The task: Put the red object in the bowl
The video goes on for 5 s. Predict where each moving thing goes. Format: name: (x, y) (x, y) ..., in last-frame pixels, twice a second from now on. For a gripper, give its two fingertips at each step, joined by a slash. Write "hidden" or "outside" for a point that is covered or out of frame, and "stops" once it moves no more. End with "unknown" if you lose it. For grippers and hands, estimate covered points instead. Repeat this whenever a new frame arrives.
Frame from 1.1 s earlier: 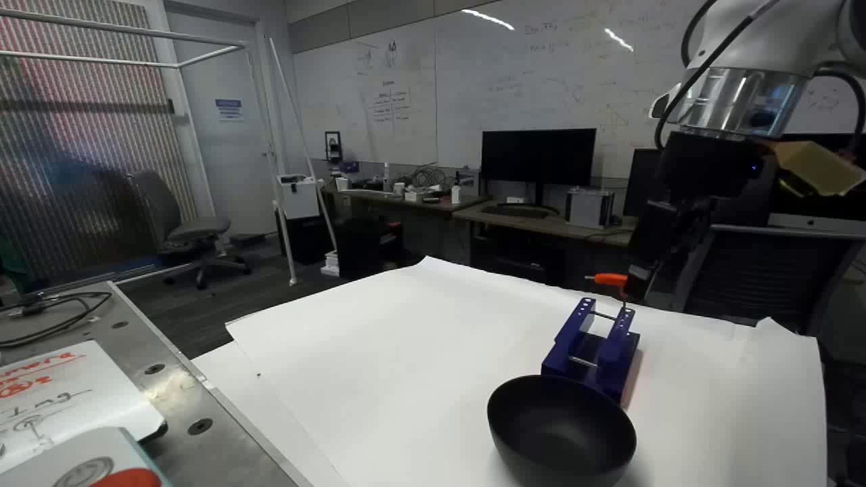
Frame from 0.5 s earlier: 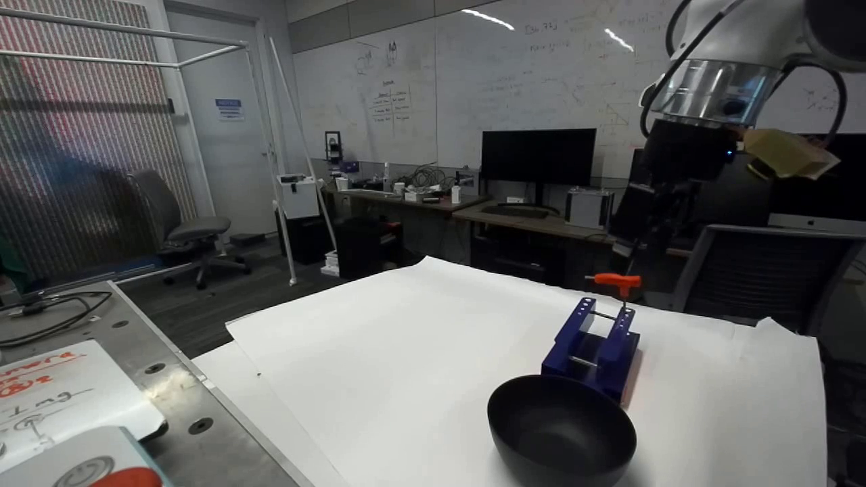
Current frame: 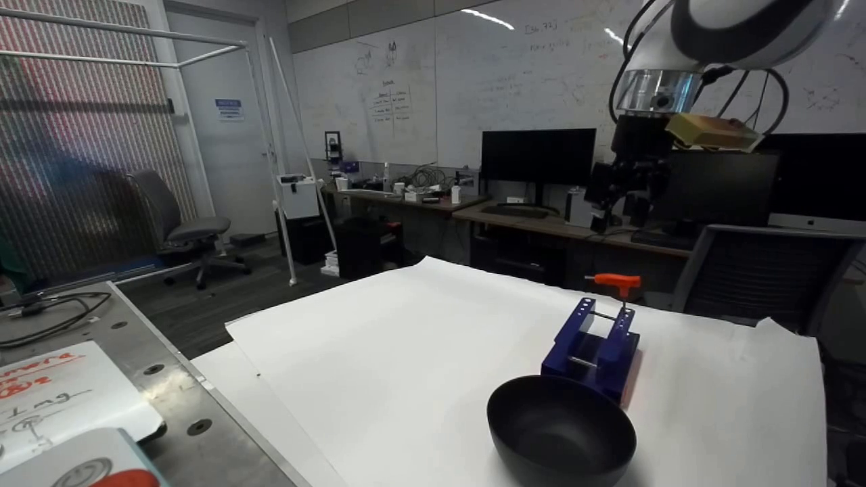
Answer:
red T-handle hex key: (618, 295) (618, 295) (619, 295) (618, 295) (606, 270) (591, 228) (578, 275) (586, 350) (591, 398) (570, 402) (559, 399)
gripper: (635, 228)/(599, 234) (635, 269)/(600, 276) (629, 283)/(595, 292) (624, 294)/(608, 298) (615, 268)/(606, 269) (598, 209)/(588, 205) (588, 269)/(575, 264) (598, 341)/(583, 336) (596, 392)/(582, 388) (588, 389)/(564, 383) (582, 321)/(534, 304)

